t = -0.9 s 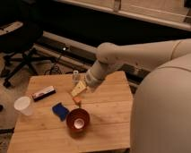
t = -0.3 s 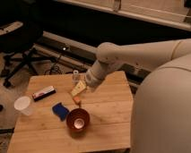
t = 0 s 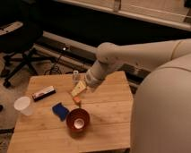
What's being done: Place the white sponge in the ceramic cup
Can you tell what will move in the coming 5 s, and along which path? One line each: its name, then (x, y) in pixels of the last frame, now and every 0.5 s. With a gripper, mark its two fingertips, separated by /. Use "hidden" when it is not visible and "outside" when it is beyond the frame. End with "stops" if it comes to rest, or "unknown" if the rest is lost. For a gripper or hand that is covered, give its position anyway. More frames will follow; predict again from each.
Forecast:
blue sponge: (61, 112) (61, 112) (61, 112) (61, 112) hidden hidden hidden hidden hidden hidden (41, 97)
robot's right gripper: (72, 96)/(89, 90) (72, 96)/(89, 90) (70, 96)/(87, 88) (54, 99)/(71, 84) (46, 107)/(62, 90) (45, 110)/(61, 94) (47, 112)/(63, 97) (48, 114)/(64, 102) (50, 113)/(63, 103) (48, 109)/(52, 107) (38, 99)/(39, 98)

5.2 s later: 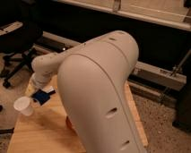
blue sponge: (41, 97) (27, 95) (24, 97) (19, 100) (18, 100) (18, 101) (19, 102) (20, 102) (21, 103) (21, 104) (24, 102)
robot's right gripper: (35, 91)/(36, 90) (18, 86)/(19, 85) (13, 89)/(14, 88) (8, 92)/(9, 91) (6, 93)/(7, 91) (7, 94)/(8, 93) (9, 94)/(10, 93) (10, 95)/(11, 94) (11, 96)/(12, 95) (7, 102)/(16, 92) (5, 104)/(21, 88)

